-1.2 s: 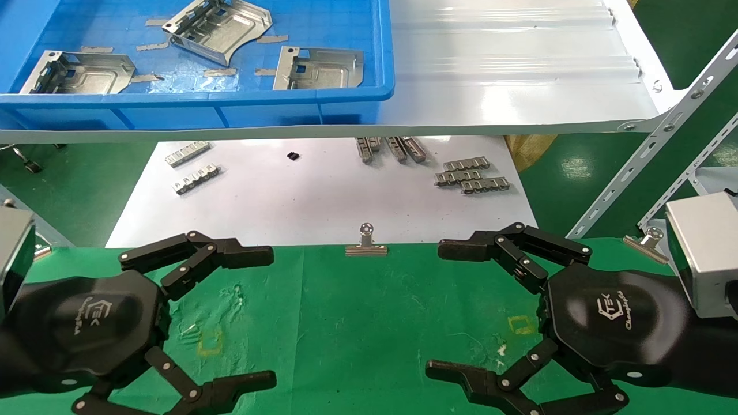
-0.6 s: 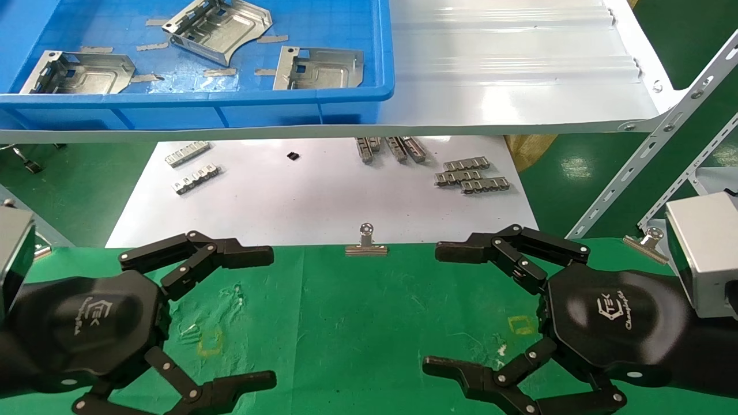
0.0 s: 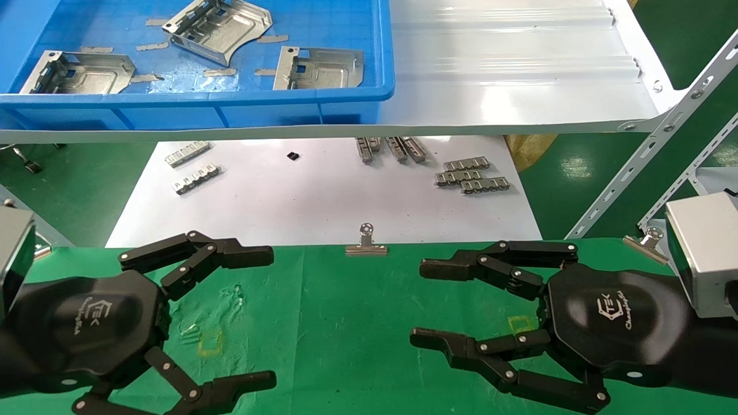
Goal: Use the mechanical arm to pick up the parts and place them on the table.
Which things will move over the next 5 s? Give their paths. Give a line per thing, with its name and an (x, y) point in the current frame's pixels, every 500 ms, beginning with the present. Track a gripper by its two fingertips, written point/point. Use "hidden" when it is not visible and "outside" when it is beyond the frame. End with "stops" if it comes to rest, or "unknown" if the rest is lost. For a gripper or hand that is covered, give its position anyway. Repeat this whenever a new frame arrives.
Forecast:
stamped metal bracket: (219, 28) (219, 28) (219, 28) (219, 28) (219, 28) (223, 26) (274, 8) (280, 156) (238, 292) (213, 338) (205, 331)
robot's left gripper: (277, 374)/(274, 269) (283, 121)/(256, 54) outside (220, 25)/outside (214, 28)/(184, 10) (211, 11)/(198, 3) outside (273, 95)/(271, 85) (243, 282)/(244, 273) (219, 309)/(220, 302) (232, 312)/(233, 299)
robot's right gripper: (478, 331)/(477, 267) (471, 308)/(471, 285) (470, 299)/(470, 293) (469, 299)/(470, 294) (470, 300)/(470, 292) (471, 313)/(472, 280) (481, 338)/(481, 263) (491, 352)/(488, 254) stops

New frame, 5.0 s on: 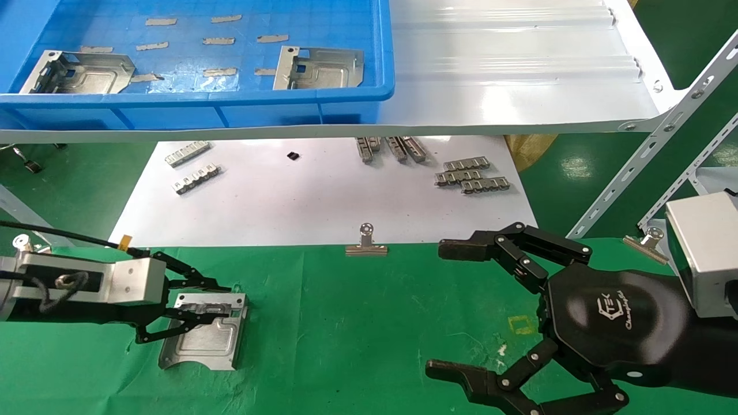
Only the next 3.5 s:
robot's left gripper: (232, 312)/(233, 299) (249, 315)/(248, 282) (259, 323)/(256, 268) (271, 327)/(265, 260) (277, 337)/(272, 259) (278, 367)/(275, 269) (277, 386)/(276, 277) (277, 381)/(275, 275)

